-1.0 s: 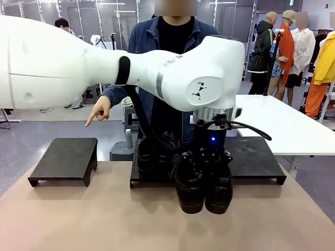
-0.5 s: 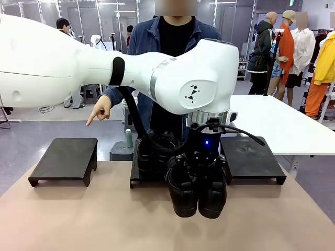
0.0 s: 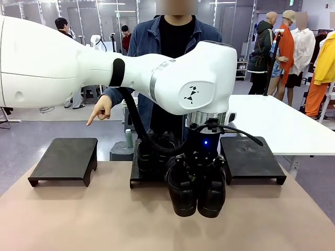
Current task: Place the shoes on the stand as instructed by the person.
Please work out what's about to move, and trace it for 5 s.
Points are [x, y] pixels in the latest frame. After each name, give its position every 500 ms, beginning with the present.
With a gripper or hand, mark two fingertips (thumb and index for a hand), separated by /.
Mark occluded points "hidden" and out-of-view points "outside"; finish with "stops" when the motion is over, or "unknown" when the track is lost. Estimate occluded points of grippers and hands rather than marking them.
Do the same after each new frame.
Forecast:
black leather shoe: [182, 185] [141, 147] [88, 140] [55, 141] [57, 141] [51, 143] [53, 146] [53, 150] [53, 153] stops
black leather shoe: [210, 186] [167, 148] [113, 140] [78, 140] [78, 141] [72, 143] [73, 146] [74, 149] [74, 153] stops
human hand on the left: [100, 118]/[87, 125] [102, 117]/[89, 125] [105, 116]/[93, 123] [106, 115]/[95, 121] [107, 115]/[95, 120] [103, 112]/[88, 118] [101, 110]/[86, 116] [106, 116]/[95, 119] [111, 121]/[104, 122] [121, 135]/[117, 137] [134, 151]/[131, 154]
robot's left gripper: [197, 184]/[195, 184] [157, 145]/[155, 145] [95, 141]/[93, 141] [62, 143]/[60, 143] [64, 145]/[63, 145] [58, 147]/[56, 147] [60, 150]/[58, 150] [60, 152]/[59, 152] [64, 153]/[55, 153] [70, 147]/[48, 146] [69, 146]/[46, 145]

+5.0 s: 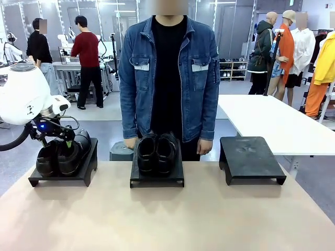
robot's left gripper: [69, 146]/[46, 145] [69, 147]/[47, 146] [69, 147]/[47, 146] [68, 146]/[46, 145] [45, 136]/[22, 138] outside outside outside outside stops

